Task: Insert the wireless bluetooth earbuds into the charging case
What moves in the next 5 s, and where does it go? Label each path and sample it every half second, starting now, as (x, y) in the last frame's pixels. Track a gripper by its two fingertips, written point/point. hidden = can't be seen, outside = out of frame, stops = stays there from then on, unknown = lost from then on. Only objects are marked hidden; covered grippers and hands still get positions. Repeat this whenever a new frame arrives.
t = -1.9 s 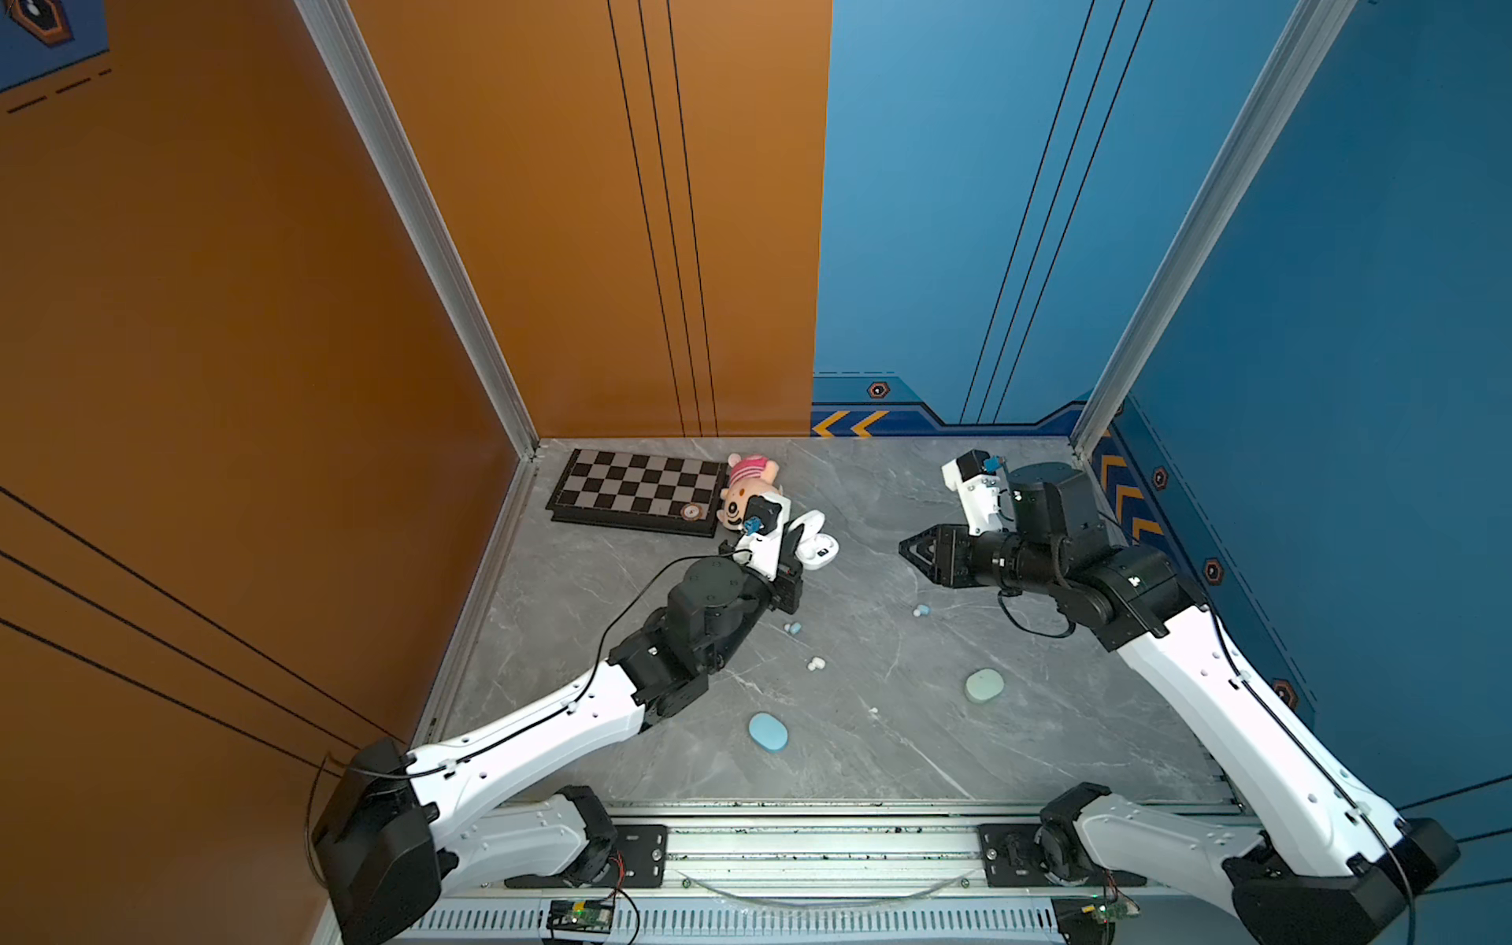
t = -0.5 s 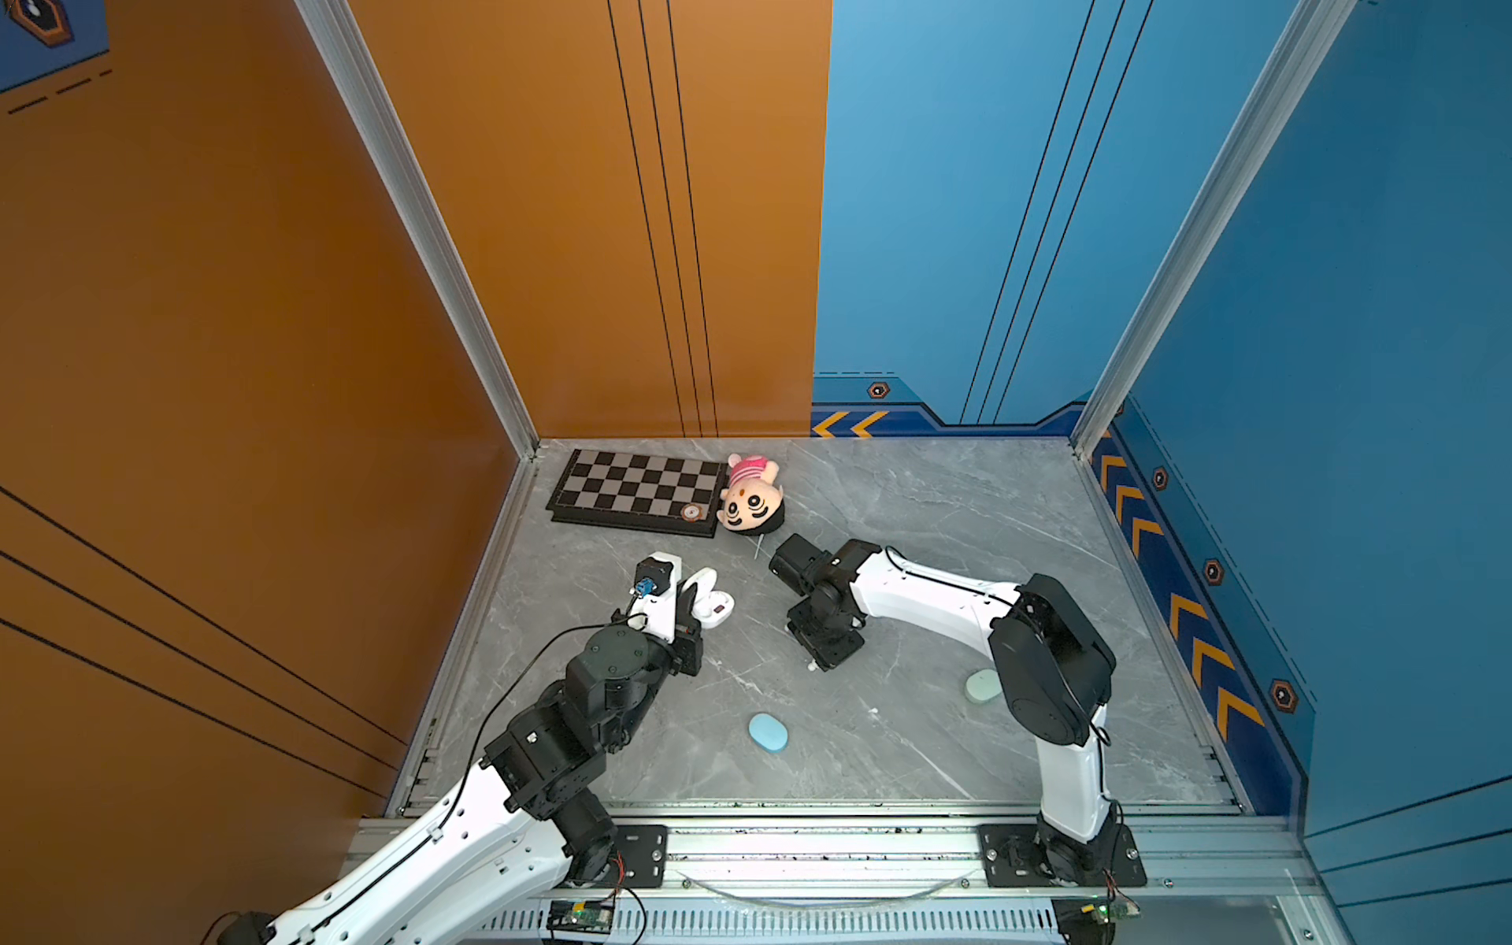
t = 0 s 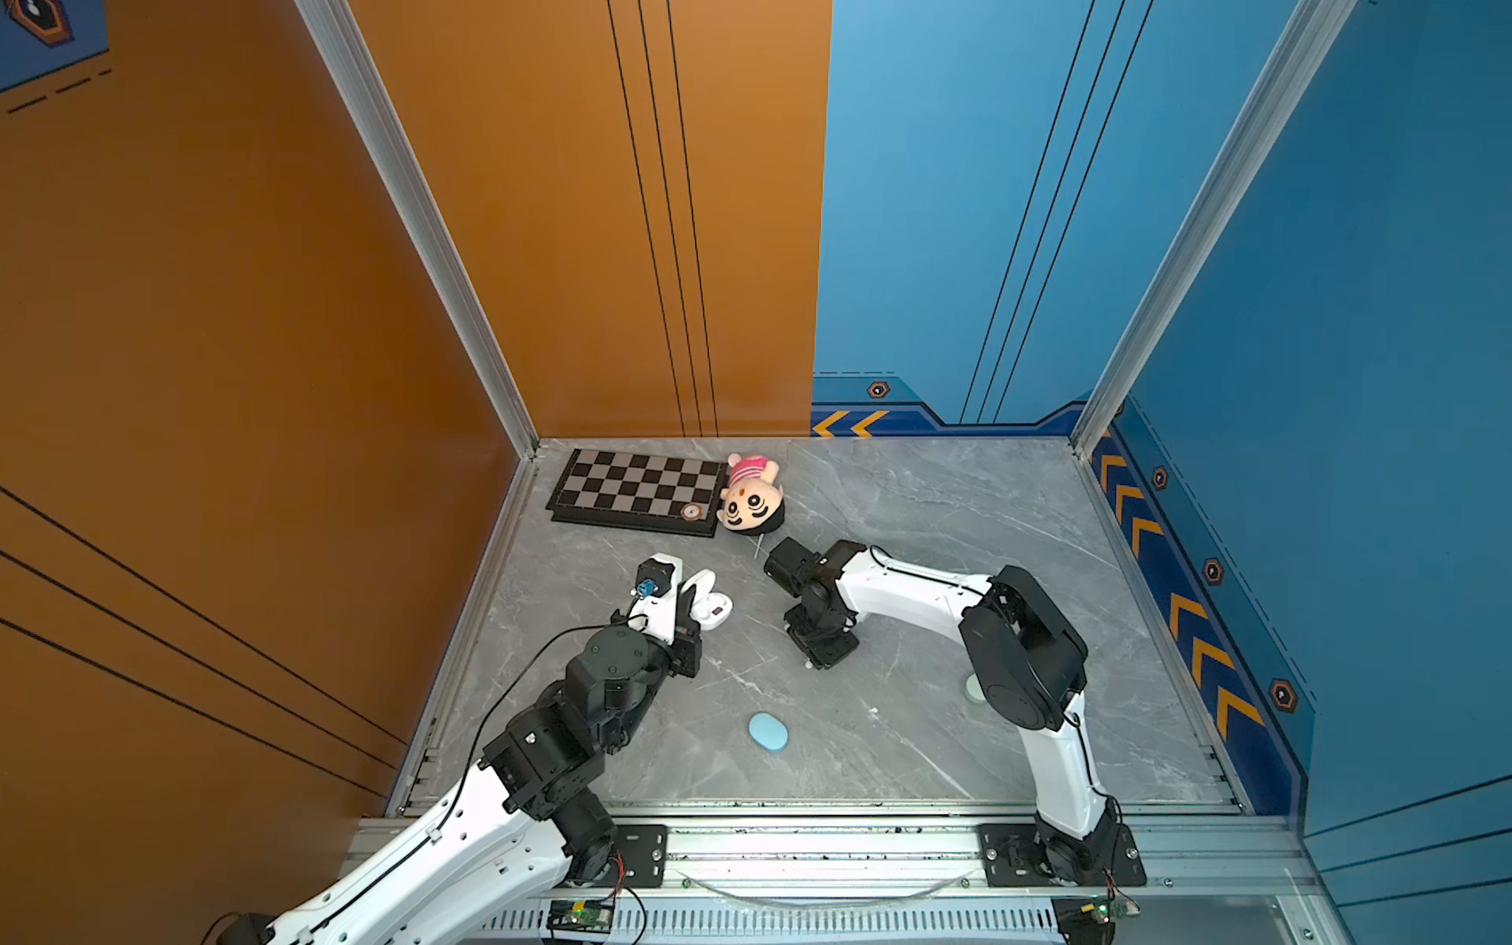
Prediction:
white charging case: (709, 600) (706, 602) (706, 602) (732, 602) (781, 601) (837, 580) (866, 566) (876, 564) (886, 562) stops
white earbud: (813, 664) (813, 661) (813, 660) (829, 637) (878, 604) (906, 572) hidden hidden hidden hidden hidden
robot's left gripper: (688, 586)/(693, 588) (687, 588)/(692, 590) (688, 588)/(693, 589) (706, 589)/(711, 590) (765, 587)/(769, 589) (831, 563)/(835, 566) (861, 544)/(865, 547) (872, 540)/(876, 543) stops
robot's right gripper: (807, 649)/(820, 664) (812, 646)/(822, 656) (815, 650)/(822, 656) (828, 635)/(833, 639) (883, 599)/(888, 603) (917, 549)/(922, 552) (894, 548)/(896, 550) (879, 557)/(882, 558) (879, 556)/(881, 557) (876, 557)/(883, 559) (880, 543)/(893, 548)

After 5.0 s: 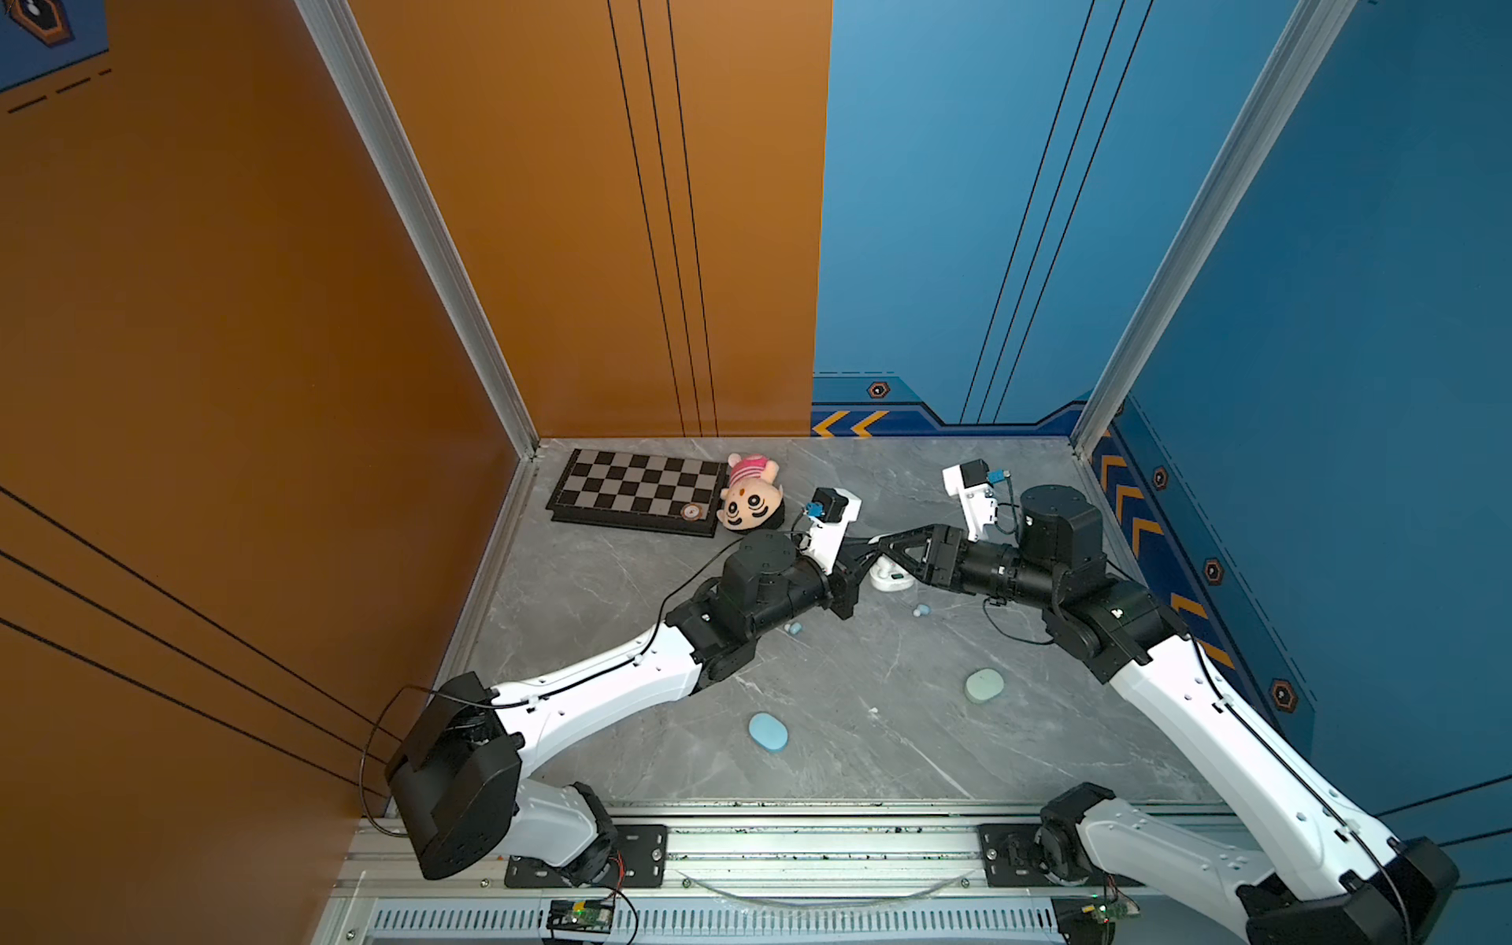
white charging case: (891, 565) (893, 561) (919, 605) (936, 649) stops
robot's left gripper: (880, 544)/(884, 547) (880, 542)/(884, 545) (914, 581)/(918, 585) (930, 638)/(933, 642) (931, 634)/(934, 637) (924, 630)/(928, 633) (918, 625)/(934, 639) (858, 584)/(912, 626) (738, 604)/(801, 608) (712, 620)/(774, 617) (698, 615)/(760, 609)
robot's right gripper: (880, 543)/(893, 548) (905, 524)/(919, 529) (994, 557)/(1011, 575) (999, 606)/(1016, 628) (997, 616)/(1014, 638) (997, 620)/(1014, 642) (997, 618)/(1017, 643) (967, 608)/(1013, 643) (923, 613)/(971, 640) (916, 622)/(962, 643) (925, 638)/(967, 654)

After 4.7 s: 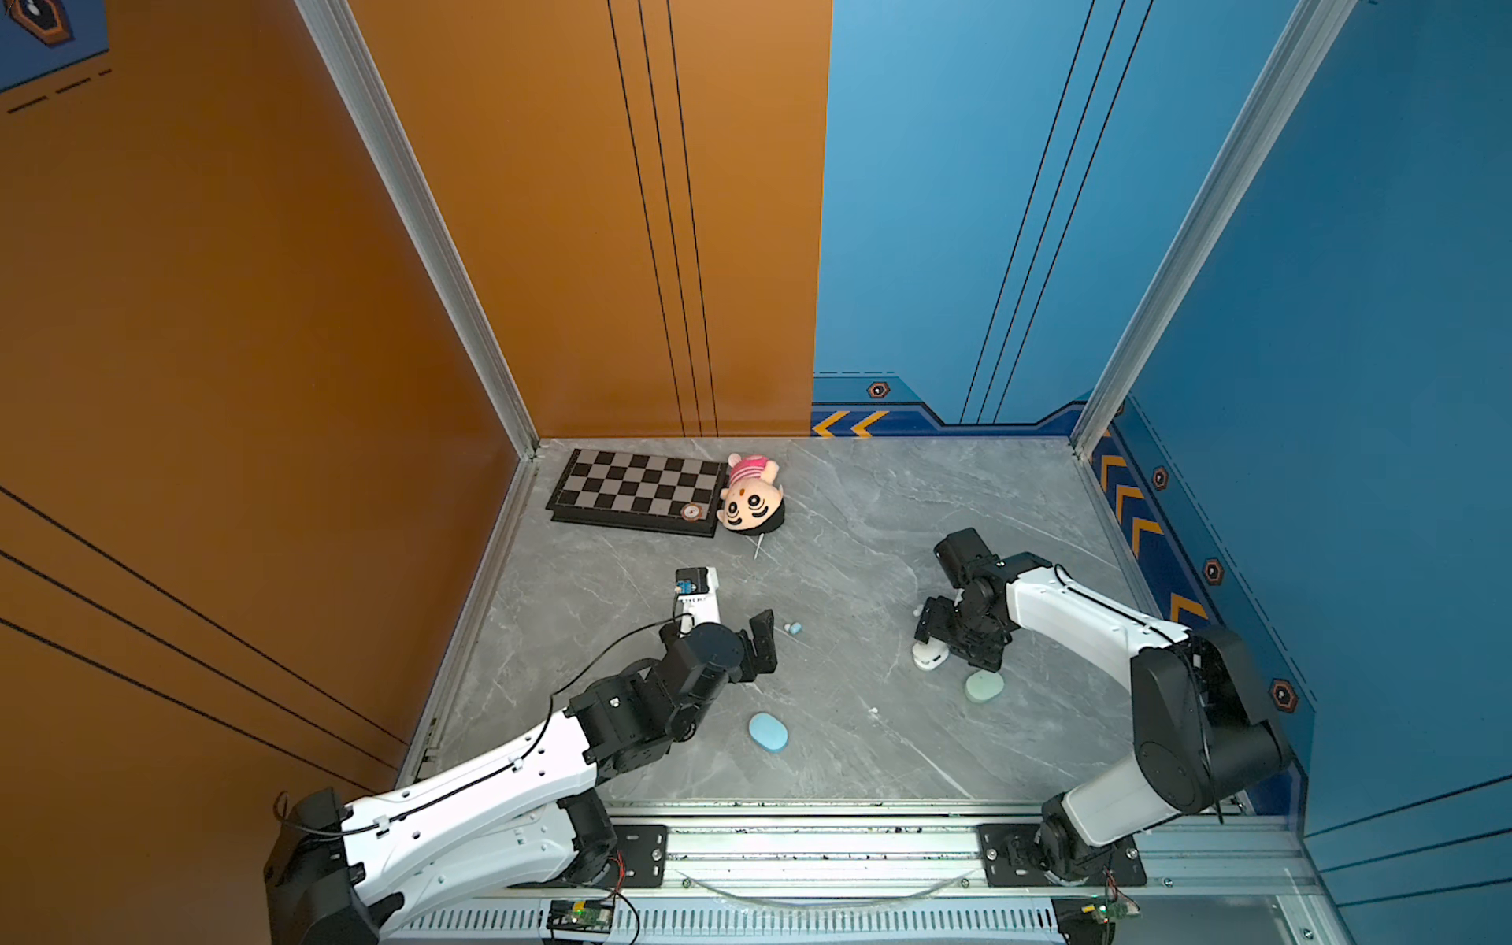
blue charging case: (768, 732) (768, 732) (768, 732) (766, 729) (771, 714) (824, 694) (859, 702) stops
robot's left gripper: (708, 618)/(770, 614) (688, 607)/(749, 603) (643, 615)/(704, 618) (637, 623)/(701, 629) (643, 624)/(705, 632) (732, 617)/(774, 654) (819, 668)/(838, 722) (844, 688)/(853, 727) stops
robot's right gripper: (923, 641)/(969, 661) (869, 654)/(904, 649) (792, 765)/(807, 720) (767, 751)/(780, 714) (768, 736)/(776, 715) (841, 701)/(844, 680) (870, 721)/(868, 698) stops

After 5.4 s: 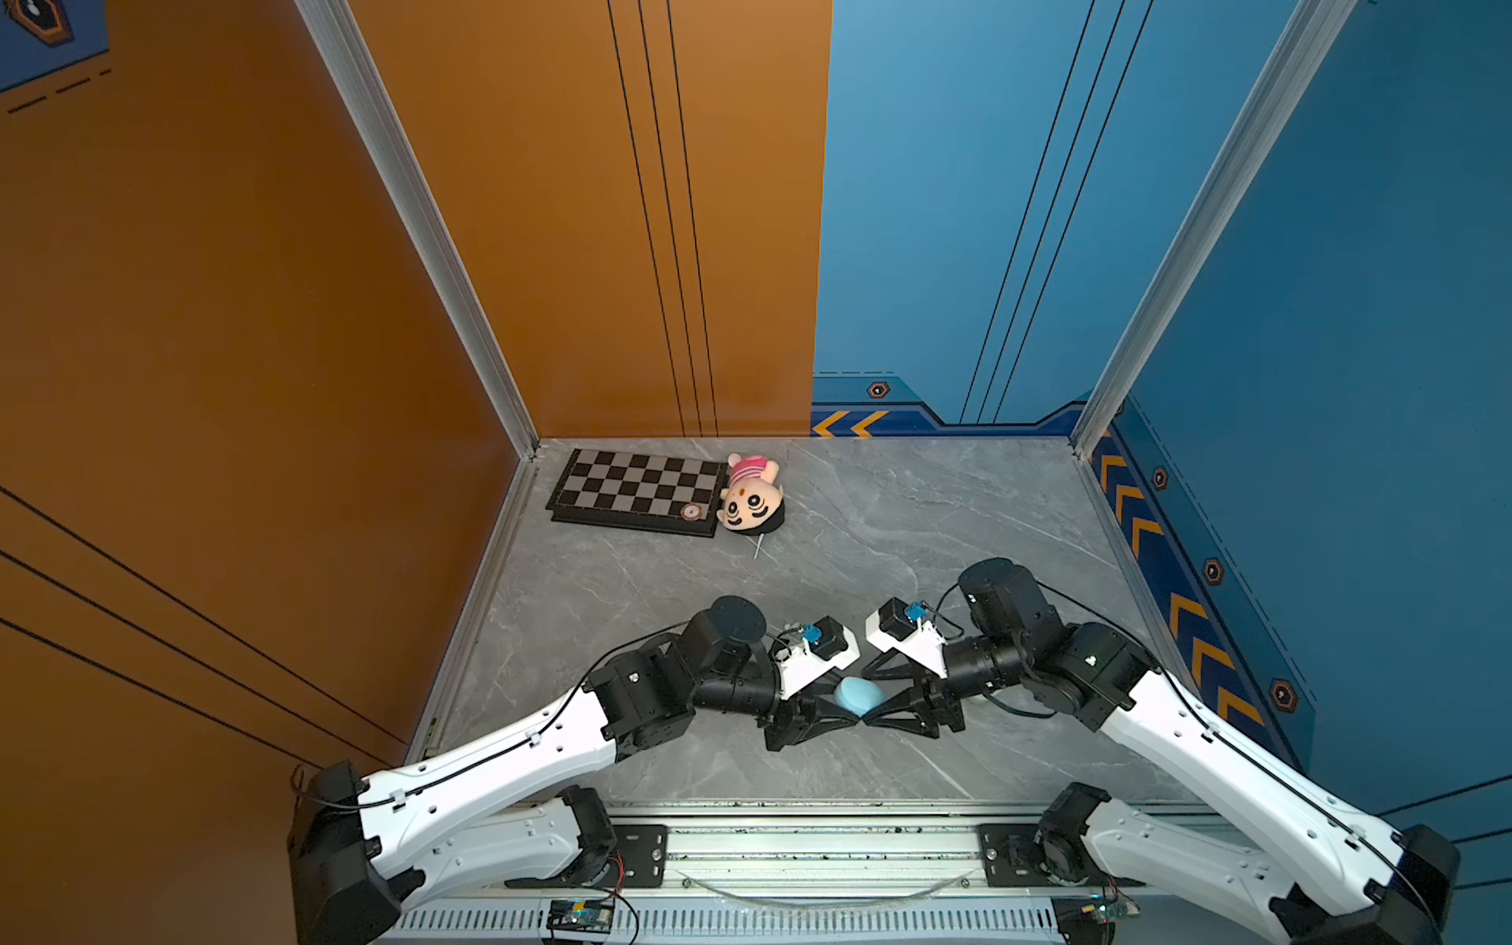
blue charging case: (860, 695) (858, 685) (855, 685) (858, 676) (858, 669) (867, 636) (865, 636) (862, 647) (865, 647) (867, 645) (834, 630)
robot's left gripper: (849, 691)/(857, 720) (846, 682)/(855, 710) (843, 685)/(852, 713) (845, 679)/(854, 708) (846, 674)/(856, 702) (824, 665)/(843, 709) (824, 607)/(850, 646) (851, 611)/(864, 629) (857, 616)/(863, 626) (856, 618)/(859, 623) (812, 600)/(816, 604)
robot's right gripper: (864, 718)/(864, 677) (860, 704)/(864, 664) (856, 680)/(862, 642) (860, 664)/(866, 641) (865, 650)/(866, 646) (878, 622)/(880, 618) (876, 621)/(878, 616) (870, 631)/(872, 627) (872, 629)/(874, 625) (871, 633)/(879, 617) (903, 597)/(927, 579)

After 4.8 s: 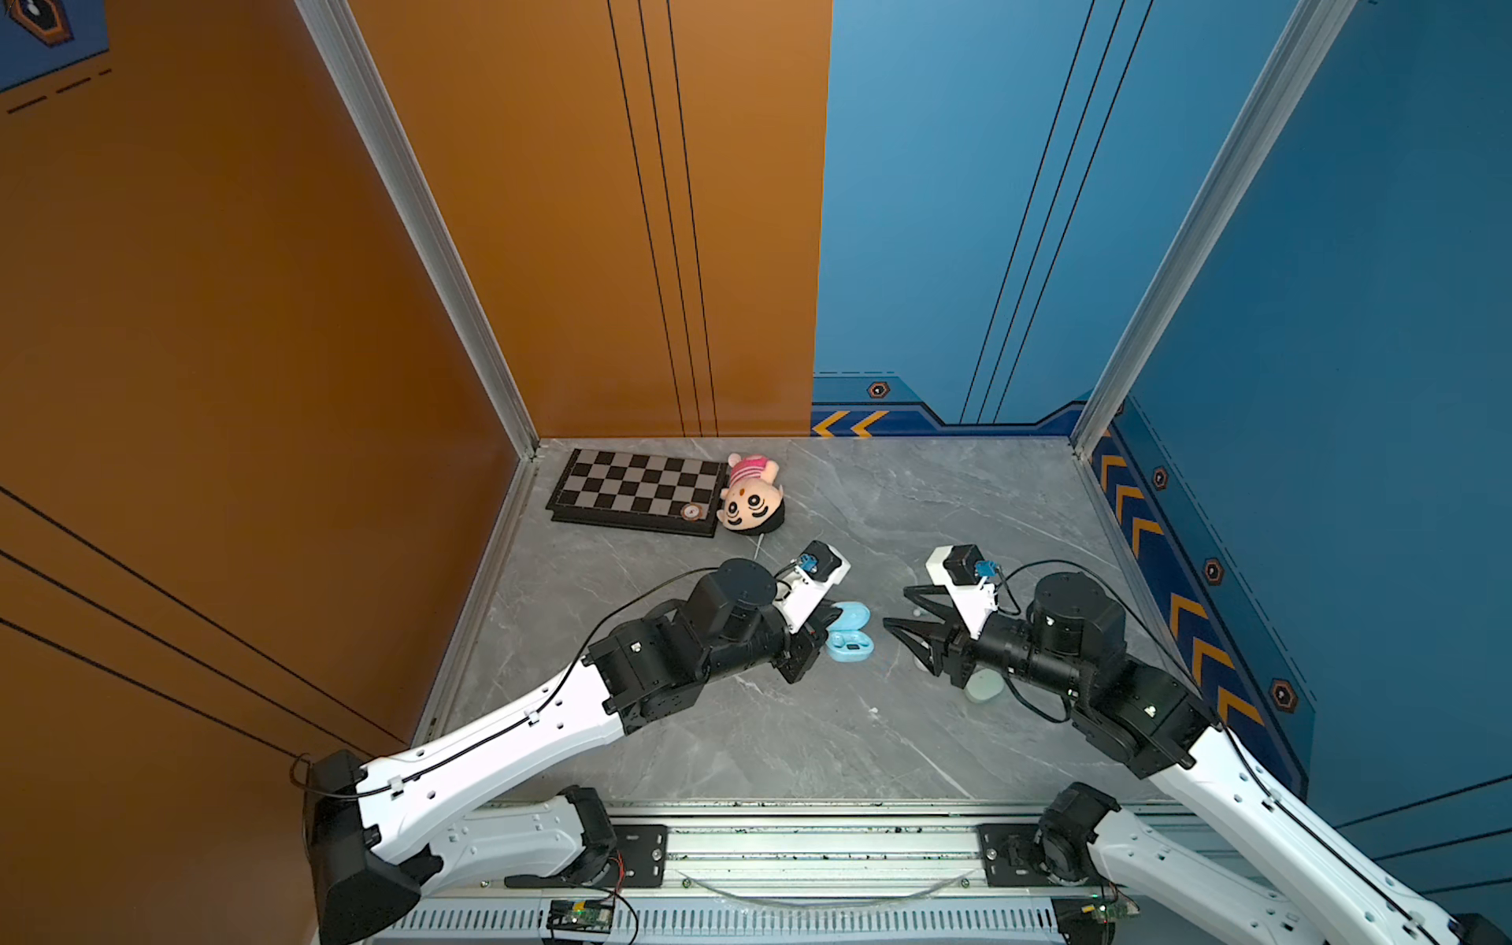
blue charging case: (848, 631) (813, 629) (803, 632) stops
robot's left gripper: (833, 607)/(837, 611) (786, 604)/(791, 607) (781, 619)/(785, 621) stops
robot's right gripper: (885, 620)/(905, 593) (921, 554)/(945, 562) (942, 584)/(958, 609) (927, 593)/(939, 617) (921, 591)/(930, 610) (922, 584)/(931, 601) (919, 582)/(937, 597) (914, 588)/(934, 599) stops

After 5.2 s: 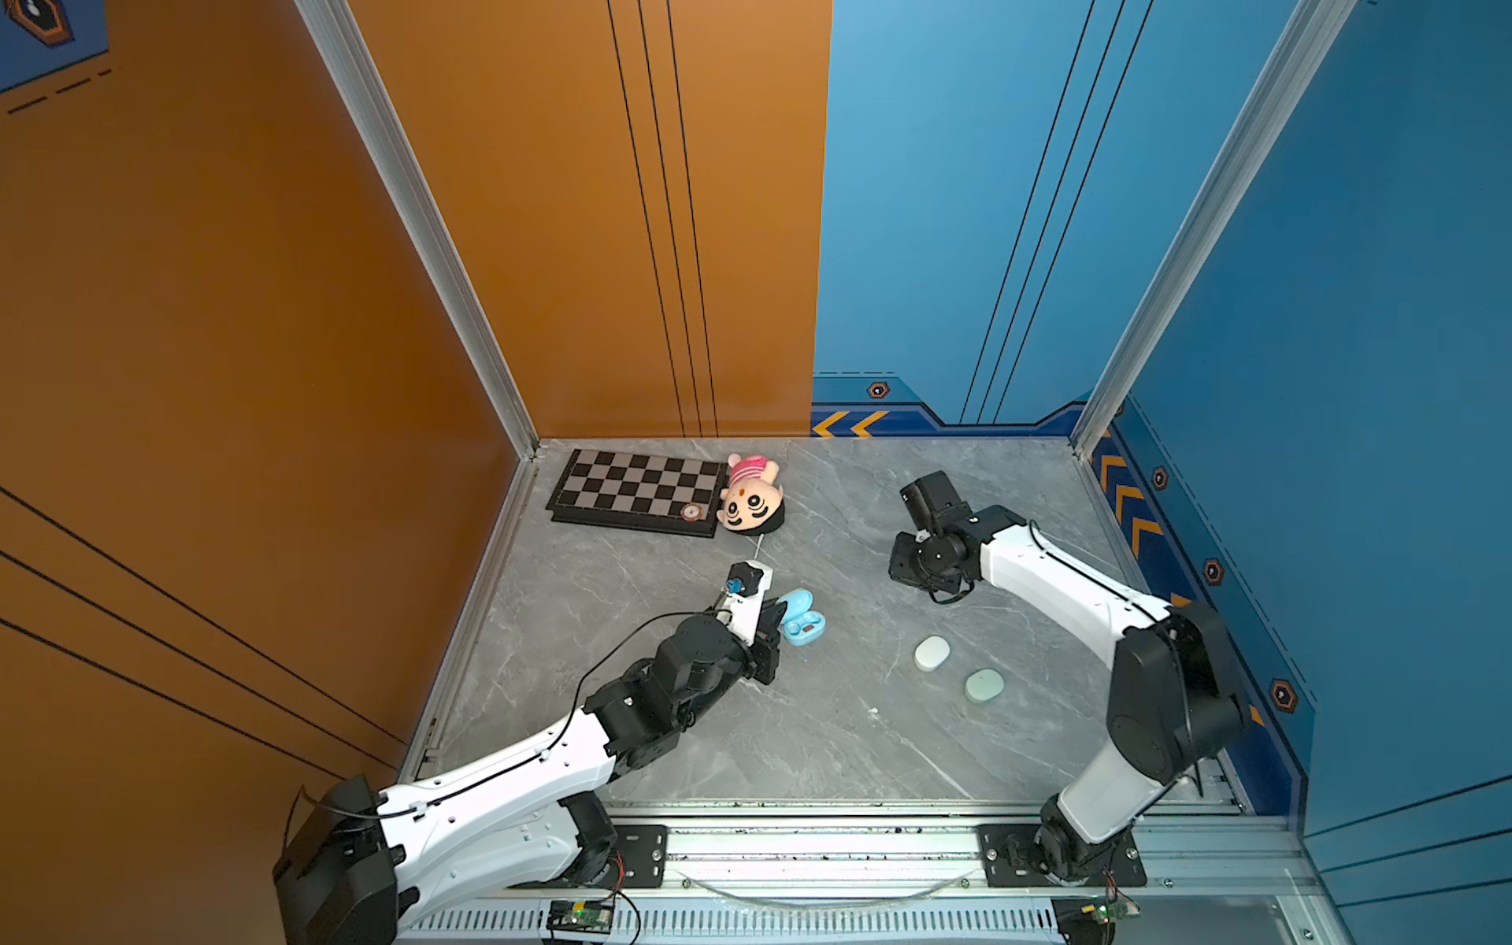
blue charging case: (801, 617) (815, 586) (824, 579) (824, 574) (827, 574) (827, 576) (822, 572) (723, 546) (702, 591) stops
blue earbud: (898, 581) (855, 560) (822, 565) (815, 576) (817, 576) (817, 578) (820, 581) (723, 553) (702, 598) stops
robot's left gripper: (780, 601)/(784, 604) (794, 571)/(799, 573) (803, 560)/(807, 563) (805, 557)/(809, 560) (807, 554)/(811, 557) (806, 558)/(810, 561) (800, 552)/(805, 555) (699, 535)/(704, 537) (677, 582)/(682, 583) stops
robot's right gripper: (901, 572)/(908, 574) (853, 548)/(858, 550) (826, 558)/(829, 560) (813, 572)/(817, 573) (812, 572)/(816, 573) (813, 574)/(822, 575) (821, 547)/(832, 547) (852, 545)/(870, 549) (810, 610)/(834, 615) (794, 625)/(816, 633) (790, 623)/(803, 629)

